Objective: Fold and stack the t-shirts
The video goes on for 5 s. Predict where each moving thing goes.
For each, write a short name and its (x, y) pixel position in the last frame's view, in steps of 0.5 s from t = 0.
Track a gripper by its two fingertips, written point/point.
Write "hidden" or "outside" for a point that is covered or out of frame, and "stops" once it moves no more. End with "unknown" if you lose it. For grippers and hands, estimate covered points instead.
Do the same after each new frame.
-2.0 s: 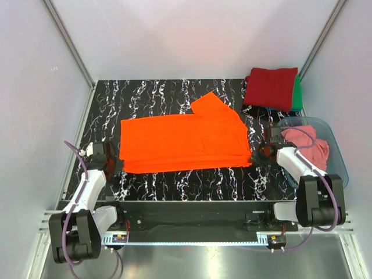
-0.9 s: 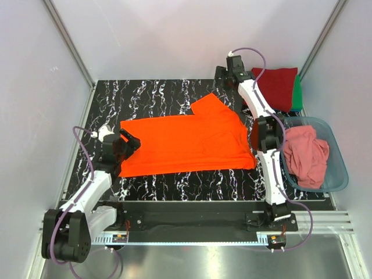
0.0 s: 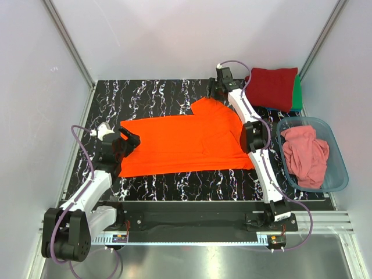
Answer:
orange t-shirt: (189, 141) (189, 141) (189, 142) (189, 142) (189, 142) (189, 142) (189, 142) (188, 144) (188, 153) (188, 152) (187, 147)
robot's left gripper: (126, 146)/(138, 136) (124, 136)/(135, 127) (117, 122)/(126, 115) (120, 127)/(128, 120) (121, 125)/(127, 120) (122, 122)/(123, 122) (124, 124)/(124, 124) (121, 126)/(121, 126) (113, 150)/(124, 140) (121, 150)/(132, 141) (134, 151)/(143, 145)
robot's right gripper: (206, 98)/(214, 99) (211, 101)/(211, 101) (210, 104)/(210, 104) (210, 105)/(210, 105) (210, 106)/(210, 106) (210, 106)/(210, 106) (214, 106)/(214, 106) (223, 105)/(223, 105) (232, 134)/(247, 139) (221, 136)/(236, 141) (209, 129)/(222, 135)

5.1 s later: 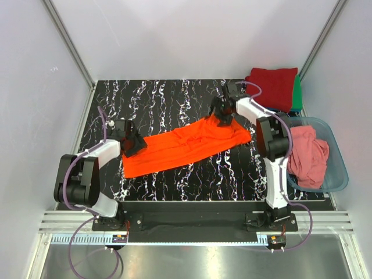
orange t-shirt: (187, 146) (196, 136) (204, 146) (206, 149) (206, 149) (206, 149) (206, 149) (206, 149) (206, 149) (206, 144) (206, 131)
robot's left gripper: (137, 152)/(146, 146) (170, 163)/(179, 158) (203, 200)/(214, 197) (187, 182)/(199, 180) (170, 193)/(182, 191) (175, 201)/(186, 200) (177, 203)/(187, 202) (181, 204)/(190, 202) (186, 203)/(192, 202) (192, 187)/(192, 187) (188, 153)/(188, 153)
robot's right gripper: (206, 119)/(218, 125) (198, 98)/(207, 104) (193, 93)/(201, 98) (193, 88)/(205, 93) (219, 155)/(234, 162) (222, 188)/(234, 195) (223, 200)/(232, 205) (225, 200)/(227, 202) (225, 201)/(225, 201) (227, 194)/(227, 194) (228, 156)/(228, 156)

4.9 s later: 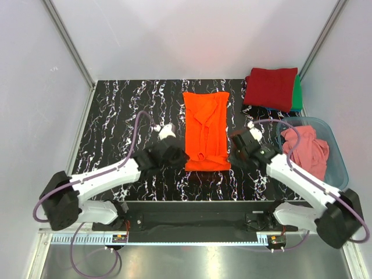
orange t-shirt: (206, 131) (206, 128) (206, 127) (206, 127) (206, 127) (206, 127) (206, 127) (206, 127) (206, 127) (206, 127) (199, 143)
robot's left gripper: (188, 157)/(188, 157) (187, 137)/(187, 137) (177, 128)/(184, 126) (171, 134)/(183, 130) (170, 134)/(181, 130) (170, 136)/(180, 132) (178, 147)/(190, 145) (180, 159)/(191, 157) (183, 158)/(191, 156) (190, 158)/(190, 158) (189, 180)/(189, 180)
robot's right gripper: (229, 159)/(229, 159) (226, 137)/(226, 137) (223, 123)/(236, 129) (208, 138)/(219, 141) (202, 131)/(212, 132) (217, 112)/(228, 114) (224, 155)/(234, 159) (222, 157)/(229, 160) (224, 160)/(228, 162) (225, 162)/(225, 162) (227, 168)/(227, 168)

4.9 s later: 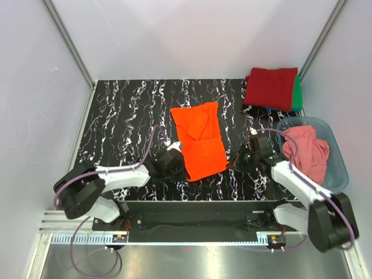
orange t-shirt: (200, 141) (196, 150) (195, 142) (195, 140) (195, 135) stops
robot's left gripper: (189, 177)/(189, 177) (186, 179)/(186, 179) (176, 155)/(176, 155) (170, 135)/(171, 135) (166, 122)/(168, 121) (156, 131)/(164, 127) (169, 131)/(177, 128) (171, 131)/(180, 127) (186, 123)/(186, 123) (183, 125)/(183, 125) (182, 126)/(187, 121)
robot's right gripper: (227, 166)/(227, 166) (230, 168)/(230, 168) (226, 141)/(226, 141) (219, 121)/(219, 121) (213, 108)/(215, 109) (212, 118)/(225, 124) (211, 113)/(223, 119) (209, 116)/(220, 123) (207, 117)/(216, 124) (211, 122)/(221, 130) (210, 122)/(214, 126)

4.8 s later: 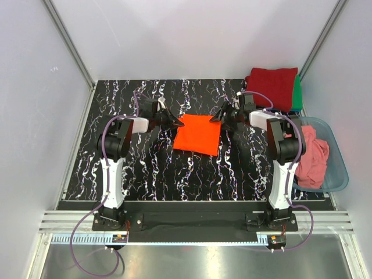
orange t-shirt: (198, 134) (196, 133) (214, 116) (242, 97) (256, 83) (267, 77) (270, 80) (269, 85) (271, 84) (272, 82) (275, 85)
robot's left gripper: (183, 125)/(183, 125) (179, 125)/(187, 119) (171, 125)/(178, 118) (171, 125)/(178, 118) (171, 125)/(178, 118) (173, 125)/(180, 119) stops
robot's right gripper: (211, 121)/(219, 128) (209, 122)/(209, 122) (223, 103)/(223, 103) (249, 81)/(249, 81) (264, 67)/(264, 67) (278, 64)/(278, 64) (283, 62)/(283, 62) (280, 72)/(280, 72) (293, 72)/(293, 72) (285, 68)/(285, 68) (282, 75)/(298, 81)

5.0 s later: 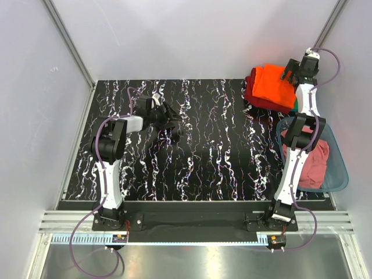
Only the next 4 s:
robot's right gripper: (284, 76)/(300, 82) (297, 55)/(313, 64) (256, 64)/(270, 69) (260, 74)/(269, 77) (262, 78)/(265, 78) (260, 77)/(260, 77) (251, 73)/(258, 74) (250, 67)/(267, 70) (243, 82)/(259, 90)

